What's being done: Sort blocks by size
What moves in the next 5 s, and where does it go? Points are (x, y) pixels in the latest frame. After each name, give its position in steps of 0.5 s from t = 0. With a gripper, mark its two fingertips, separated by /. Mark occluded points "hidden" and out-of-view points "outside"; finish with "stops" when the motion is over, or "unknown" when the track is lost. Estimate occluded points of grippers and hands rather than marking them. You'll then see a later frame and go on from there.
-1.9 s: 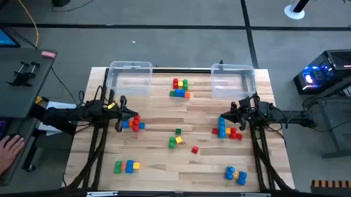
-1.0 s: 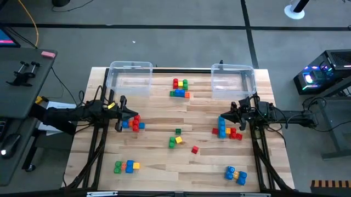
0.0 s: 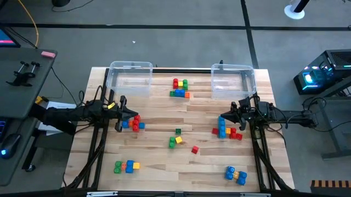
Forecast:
long red block: (136, 123) (136, 123) (136, 123) (136, 123) (136, 123) (136, 123) (140, 119) (138, 103) (135, 87) (134, 81) (134, 82)
small blue cube: (142, 126) (142, 126) (142, 126) (142, 126) (142, 126) (142, 127) (145, 136) stops
robot's left gripper: (138, 114)/(138, 114) (129, 98)/(129, 98) (147, 95)/(147, 97) (132, 120)/(139, 123) (130, 119)/(138, 121) (133, 121)/(139, 122) (141, 115)/(143, 116) (129, 73)/(131, 74) (126, 71)/(134, 75) (119, 107)/(129, 110) (120, 121)/(130, 122)

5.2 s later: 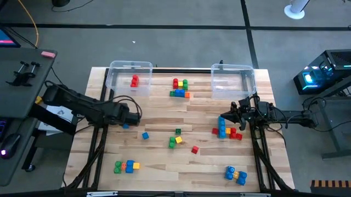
blue two-stud block: (125, 122) (126, 122) (133, 101) (137, 80) (135, 84) (141, 89) stops
robot's left gripper: (119, 121)/(130, 121) (124, 120)/(126, 120) (132, 100)/(135, 100) (130, 74)/(133, 76) (134, 81)/(141, 85) (128, 136)/(137, 141) (126, 162)/(137, 163) (124, 161)/(135, 161) (126, 162)/(134, 163) (127, 158)/(129, 159) (127, 106)/(129, 106)

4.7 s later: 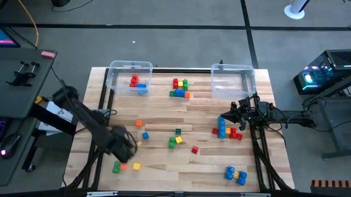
green two-stud block: (116, 167) (116, 167) (116, 167) (116, 167) hidden hidden hidden hidden (125, 131) (128, 81) (140, 82)
small orange block: (123, 166) (123, 166) (123, 166) (123, 166) hidden hidden hidden hidden (131, 172) stops
small yellow cube: (137, 166) (137, 166) (137, 166) (137, 166) (137, 166) (137, 166) (137, 166) (141, 167) (150, 169) stops
robot's left gripper: (121, 141)/(124, 142) (127, 88)/(129, 89) (122, 77)/(126, 78) (128, 87)/(136, 89) (118, 147)/(127, 148) (112, 162)/(121, 163) (112, 163)/(120, 165) (113, 160)/(115, 160) (127, 126)/(129, 126) (125, 77)/(127, 77) (131, 72)/(136, 75)

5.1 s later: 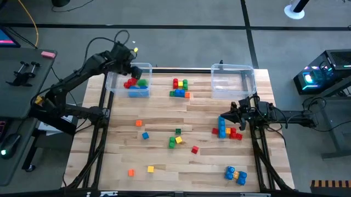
green two-stud block: (172, 142) (172, 142) (172, 142) (172, 142) (172, 142) hidden hidden (136, 84) (141, 84) stops
robot's left gripper: (134, 69)/(140, 72) (161, 91)/(166, 95) (165, 132)/(171, 135) (168, 141)/(174, 143) (167, 141)/(173, 143) (161, 124)/(164, 126) (123, 75)/(126, 76) (129, 74)/(138, 76) (142, 60)/(147, 63) (143, 67)/(148, 72) (143, 67)/(148, 72)
robot's right gripper: (220, 116)/(220, 116) (220, 116)/(220, 116) (220, 116)/(220, 116) (220, 116)/(220, 116) (220, 116)/(220, 116) (220, 116)/(220, 116) (220, 116)/(220, 116) (220, 116)/(220, 116) (228, 93)/(228, 93) (223, 95)/(223, 95) (211, 130)/(212, 130)

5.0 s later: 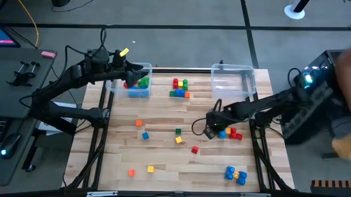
long blue block: (222, 127) (222, 127) (220, 124) (210, 110) (187, 93) (150, 78) (134, 78) (137, 84) (137, 88) stops
robot's left gripper: (143, 67)/(148, 72) (142, 70)/(147, 76) (142, 70)/(146, 76) (143, 63)/(147, 69) (139, 60)/(140, 69) (141, 60)/(142, 69) (142, 62)/(142, 70) (142, 62)/(142, 71) (142, 63)/(143, 72) (154, 66)/(160, 73) (164, 69)/(168, 78)
robot's right gripper: (211, 130)/(212, 130) (221, 123)/(229, 121) (216, 123)/(226, 123) (216, 118)/(220, 118) (181, 78)/(184, 77) (144, 70)/(147, 69) (130, 68)/(135, 66) (141, 72)/(148, 65) (178, 90)/(181, 80) (179, 98)/(180, 89) (178, 97)/(179, 90)

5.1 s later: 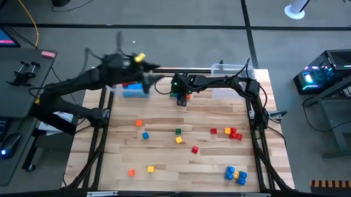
blue two-stud block: (180, 94) hidden hidden hidden (118, 88) stops
small dark green cube: (172, 94) (169, 93) (167, 93) stops
green two-stud block: hidden hidden hidden hidden (185, 85) (185, 85) (186, 85) (191, 87) (191, 89) stops
robot's left gripper: (158, 65)/(163, 74) (132, 53)/(136, 63) (131, 54)/(135, 64) (132, 54)/(136, 64) (137, 61)/(142, 70) (146, 65)/(151, 74) stops
robot's right gripper: (178, 96)/(179, 90) (177, 93)/(177, 91) (150, 72)/(151, 69) (142, 75)/(145, 70) (162, 74)/(166, 67) (184, 79)/(191, 76) (184, 83)/(191, 81) (189, 87)/(196, 84) (188, 88)/(195, 86) (188, 92)/(195, 91) (187, 88)/(191, 87)

